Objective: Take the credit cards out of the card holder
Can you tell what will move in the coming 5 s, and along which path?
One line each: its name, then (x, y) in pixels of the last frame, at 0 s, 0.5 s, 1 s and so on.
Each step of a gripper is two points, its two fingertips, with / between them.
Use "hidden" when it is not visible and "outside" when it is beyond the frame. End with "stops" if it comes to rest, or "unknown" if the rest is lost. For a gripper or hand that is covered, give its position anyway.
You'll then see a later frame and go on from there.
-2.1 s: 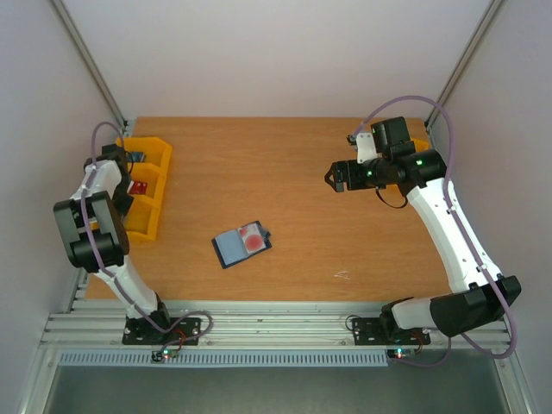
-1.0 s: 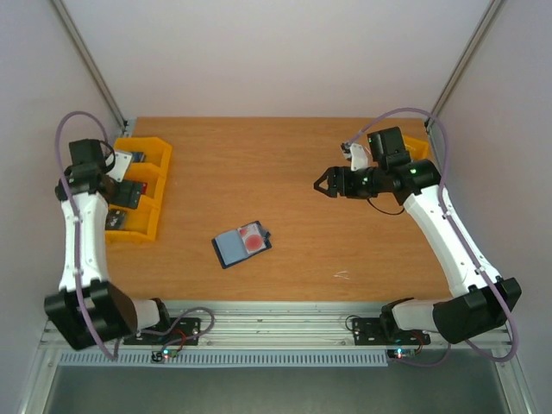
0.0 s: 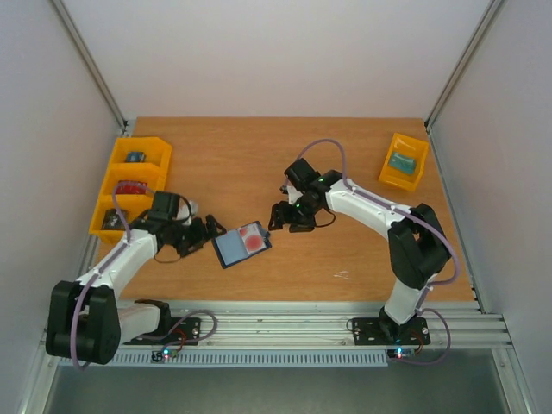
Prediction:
dark blue card holder: (241, 244) (243, 244) (243, 243) (240, 240) (242, 229) (241, 211) (243, 211) (246, 211) (283, 195) (272, 196) (258, 198)
red and white credit card: (252, 238) (253, 238) (252, 237) (251, 235) (254, 227) (256, 211) (258, 211) (260, 211) (291, 196) (280, 198) (266, 199)
robot's left gripper: (202, 243)/(225, 230) (210, 246)/(228, 227) (222, 240)/(234, 229) (236, 235)/(239, 233) (247, 211)/(248, 211) (245, 200)/(245, 202) (246, 200)/(246, 202) (241, 191)/(247, 201) (218, 182)/(229, 190) (264, 205)/(267, 211) (258, 195)/(264, 197)
robot's right gripper: (270, 232)/(289, 228) (263, 241)/(277, 239) (259, 242)/(267, 241) (253, 237)/(259, 237) (271, 215)/(280, 208) (268, 214)/(275, 195) (263, 205)/(264, 198) (264, 203)/(264, 202) (298, 189)/(300, 188) (282, 191)/(284, 190) (268, 193)/(269, 192)

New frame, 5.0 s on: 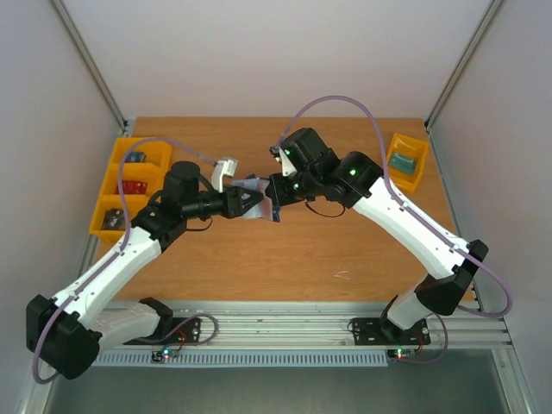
dark blue card holder: (257, 198) (256, 201) (256, 203) (257, 207) (258, 212) (259, 215) (260, 217) (268, 210) (288, 199) (282, 243) (307, 251)
red and white credit card: (265, 199) (261, 202) (261, 206) (261, 210) (259, 215) (259, 219) (260, 221) (257, 217) (247, 209) (225, 193) (230, 195)
robot's left gripper: (256, 194)/(262, 196) (253, 196)/(258, 200) (256, 200)/(256, 200) (254, 206)/(254, 206) (252, 212)/(252, 212) (249, 216)/(249, 217) (248, 220)/(248, 220) (246, 218)/(246, 218) (237, 209)/(237, 209) (214, 194)/(214, 194) (220, 197)/(220, 197)
robot's right gripper: (267, 193)/(268, 192) (265, 198)/(266, 197) (267, 196)/(269, 192) (264, 220)/(269, 204) (270, 215)/(270, 214) (270, 218)/(270, 217) (272, 219)/(272, 218) (282, 214)/(282, 212) (302, 197)/(303, 196) (285, 239)/(288, 238) (292, 198)/(318, 180)

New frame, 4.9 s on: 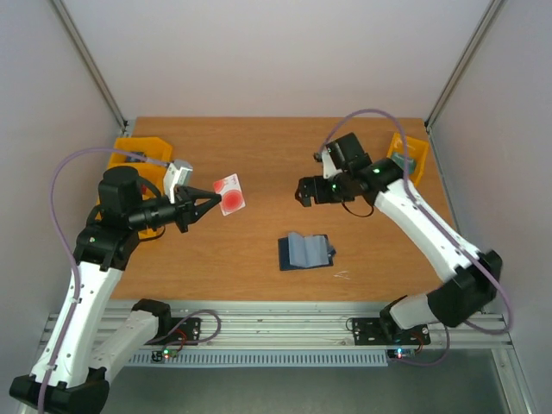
red and white credit card: (229, 195) (237, 196) (240, 196) (259, 185) (253, 189) (243, 194) (208, 172) hidden hidden hidden hidden
robot's left gripper: (219, 197)/(219, 197) (226, 198)/(226, 198) (226, 193)/(228, 201) (198, 176)/(214, 205) (234, 182)/(236, 195) (239, 188)/(239, 188) (201, 169)/(201, 169) (146, 175)/(146, 175) (124, 174)/(124, 174) (121, 156)/(121, 156) (145, 147)/(145, 147)
robot's right gripper: (298, 203)/(325, 189) (255, 201)/(260, 178) (246, 196)/(247, 196) (270, 184)/(271, 184) (258, 186)/(258, 186) (248, 193)/(248, 193) (293, 159)/(320, 152) (330, 141)/(362, 140) (331, 136)/(361, 138) (328, 133)/(357, 136) (337, 131)/(368, 131)

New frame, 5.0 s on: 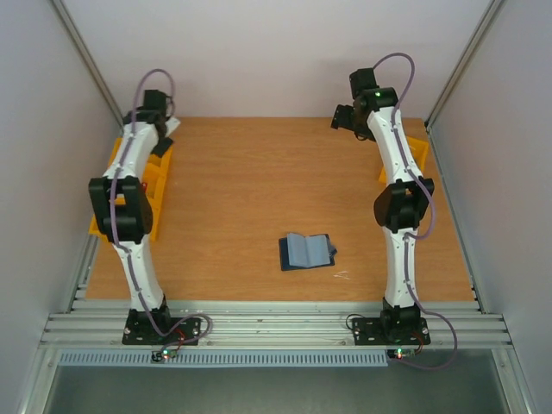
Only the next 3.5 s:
robot's left gripper: (150, 146)/(150, 146) (220, 173)/(220, 173) (245, 172)/(245, 173) (246, 167)/(252, 194) (172, 152)/(205, 161) (157, 206)/(189, 206) (149, 197)/(180, 191) (160, 191)/(190, 190)
robot's right gripper: (338, 131)/(369, 130) (366, 135)/(402, 131) (381, 147)/(420, 142) (386, 146)/(428, 141) (386, 167)/(429, 161) (366, 212)/(399, 206) (364, 201)/(395, 195) (362, 191)/(392, 185)

